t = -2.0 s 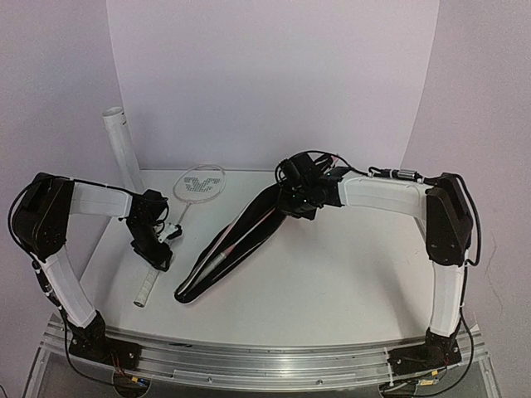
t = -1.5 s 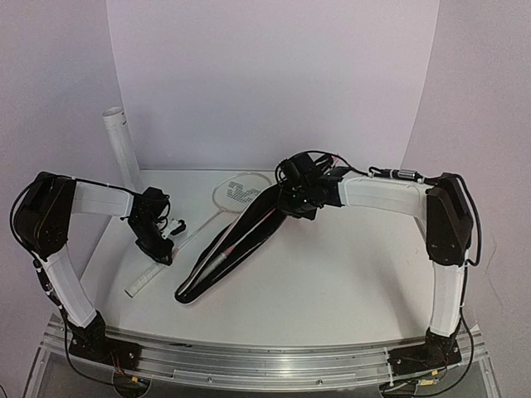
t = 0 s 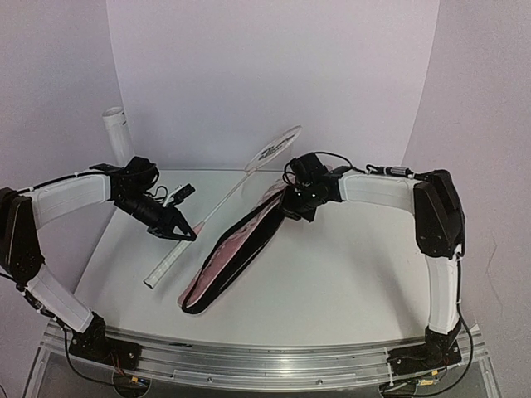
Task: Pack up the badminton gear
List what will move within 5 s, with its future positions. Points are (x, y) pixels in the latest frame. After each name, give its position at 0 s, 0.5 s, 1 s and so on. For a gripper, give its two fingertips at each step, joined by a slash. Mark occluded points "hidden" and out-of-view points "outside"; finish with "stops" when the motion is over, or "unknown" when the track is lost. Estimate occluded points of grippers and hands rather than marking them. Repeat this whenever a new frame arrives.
pink badminton racket: (225, 199) (234, 197) (244, 195) (248, 194) (251, 187) (227, 158) (230, 148) (245, 140) (251, 144) (248, 138) (250, 133)
robot's left gripper: (192, 239)/(195, 238) (201, 241)/(205, 240) (213, 233)/(217, 233) (217, 231)/(221, 231) (219, 228)/(226, 229) (211, 232)/(216, 242) (224, 232)/(228, 238) (222, 235)/(224, 237) (224, 238)/(226, 240) (225, 231)/(227, 233) (225, 229)/(227, 231)
robot's right gripper: (283, 213)/(283, 214) (286, 232)/(308, 242) (239, 201)/(267, 218) (220, 201)/(234, 215) (221, 207)/(224, 210) (216, 192)/(219, 193) (209, 182)/(211, 183) (214, 182)/(219, 183) (217, 188)/(231, 193) (219, 198)/(235, 204) (218, 201)/(232, 206)

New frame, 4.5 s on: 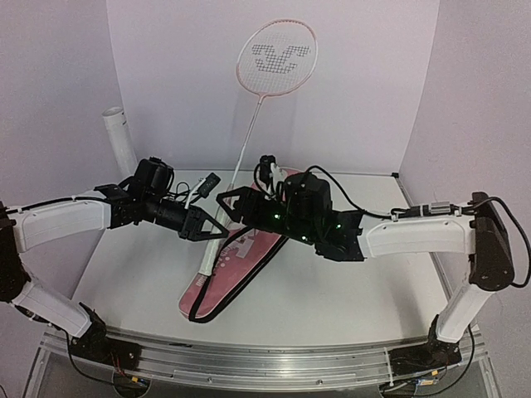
pink badminton racket: (248, 138) (250, 133) (251, 138) (316, 187) (344, 205) (357, 210) (356, 210) (354, 209) (353, 208) (350, 209) (337, 221)
pink and black racket bag: (251, 237) (251, 237) (251, 237) (251, 237) (251, 236) (251, 236) (252, 236) (251, 236) (251, 235) (251, 233) (251, 223)
robot's left gripper: (225, 231)/(227, 233) (225, 229)/(227, 231) (224, 232)/(227, 235) (231, 221)/(242, 236) (257, 239)/(269, 261) (264, 247)/(269, 254) (269, 249)/(270, 251) (250, 249)/(258, 264) (248, 250)/(255, 265) (251, 256)/(252, 257) (247, 207)/(248, 208)
robot's right gripper: (219, 198)/(235, 204) (218, 201)/(232, 206) (216, 202)/(222, 204) (293, 237)/(299, 240) (329, 252)/(334, 256) (331, 253)/(337, 257) (332, 253)/(337, 257) (332, 253)/(337, 257) (332, 253)/(337, 256) (330, 254)/(336, 257) (320, 264)/(325, 268)

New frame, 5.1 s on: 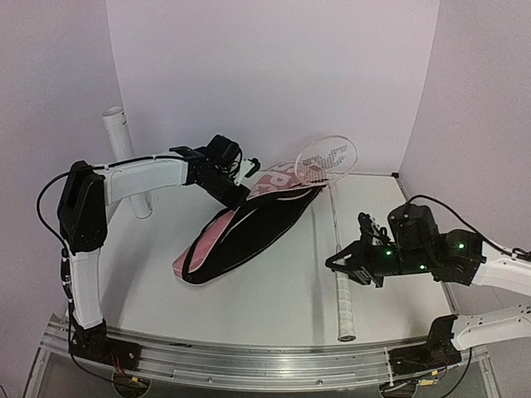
pink badminton racket: (334, 224) (338, 246) (342, 269) (335, 270) (324, 259) (307, 249) (290, 238) hidden hidden hidden hidden
pink and black racket bag: (251, 221) (254, 218) (258, 213) (261, 220) (271, 230) (279, 236) (286, 237) (282, 239) (274, 242) (268, 242) (264, 245)
robot's left gripper: (244, 204)/(244, 204) (249, 201)/(250, 201) (246, 193)/(247, 193) (254, 211)/(254, 212) (266, 222)/(267, 222) (276, 228)/(277, 228) (281, 233)/(282, 233) (275, 232)/(275, 232) (270, 231)/(270, 231) (266, 238)/(267, 238) (260, 252)/(260, 252)
robot's right gripper: (327, 263)/(332, 267) (338, 298)/(342, 303) (353, 312)/(357, 317) (341, 307)/(345, 312) (323, 297)/(327, 302) (293, 277)/(297, 282) (274, 255)/(279, 259) (270, 259)/(276, 262) (268, 244)/(288, 250) (311, 210)/(334, 221) (315, 221)/(324, 228)

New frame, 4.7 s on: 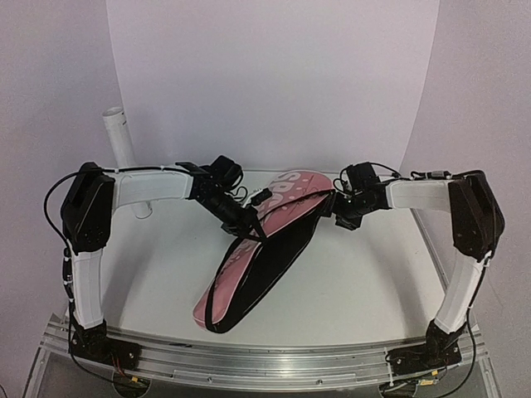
pink and black racket bag: (268, 243) (262, 247) (251, 247) (241, 251) stops
robot's left gripper: (264, 241)/(265, 241) (259, 252)/(259, 252) (239, 256)/(246, 268) (260, 239)/(266, 269) (260, 245)/(260, 246) (257, 238)/(257, 239) (258, 242)/(258, 243) stops
robot's right gripper: (320, 214)/(335, 223) (315, 223)/(320, 227) (312, 230)/(312, 231) (299, 219)/(299, 220) (301, 221)/(302, 221) (319, 188)/(331, 199) (339, 204)/(348, 213) (332, 210)/(338, 217) (330, 212)/(332, 215) stops

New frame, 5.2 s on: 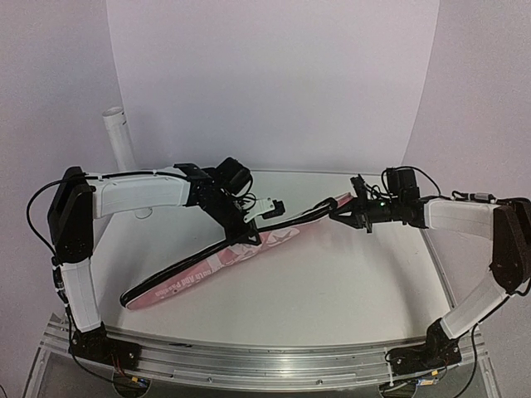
pink and black racket bag: (240, 247) (245, 246) (250, 245) (253, 247) (256, 240) (244, 241) (265, 235) (289, 230) (300, 233) stops
robot's left gripper: (258, 242)/(259, 244) (260, 239)/(261, 241) (275, 230)/(276, 231) (253, 243)/(259, 260) (205, 270)/(211, 290) (186, 281)/(186, 283) (214, 271)/(215, 272) (256, 257)/(257, 258) (266, 256)/(273, 269) (284, 213)/(301, 227) (269, 233)/(287, 247)
robot's right gripper: (331, 215)/(331, 215) (321, 208)/(321, 208) (297, 210)/(297, 210) (299, 212)/(299, 212) (298, 226)/(299, 226) (296, 231)/(297, 232) (282, 236)/(282, 236) (267, 244)/(268, 244) (275, 266)/(276, 267) (280, 275)/(280, 275) (276, 276)/(277, 276)

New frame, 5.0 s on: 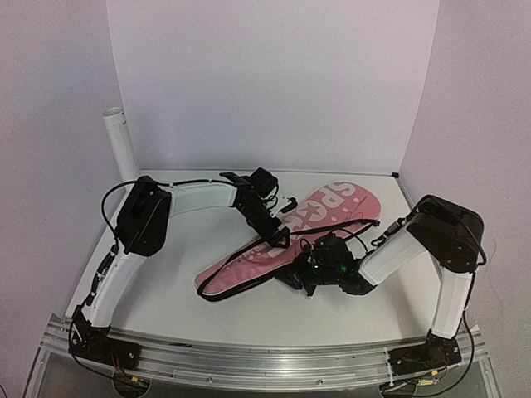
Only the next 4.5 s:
pink and black racket bag: (298, 235) (299, 235) (287, 226) (284, 218) (295, 210) (293, 212) (273, 220) (249, 228) (252, 231) (254, 231)
robot's left gripper: (268, 232)/(286, 247) (284, 239)/(285, 239) (265, 222)/(266, 222) (270, 214)/(270, 214) (281, 207)/(281, 206) (279, 205)/(279, 205) (248, 219)/(248, 219) (233, 227)/(234, 226) (239, 230)/(239, 230) (244, 228)/(244, 228)
robot's right gripper: (276, 275)/(277, 276) (279, 273)/(279, 274) (265, 257)/(265, 257) (239, 275)/(240, 275) (224, 278)/(224, 278) (213, 271)/(213, 271) (247, 298)/(247, 299) (257, 291)/(265, 294) (281, 208)/(299, 226) (285, 226)/(301, 244)

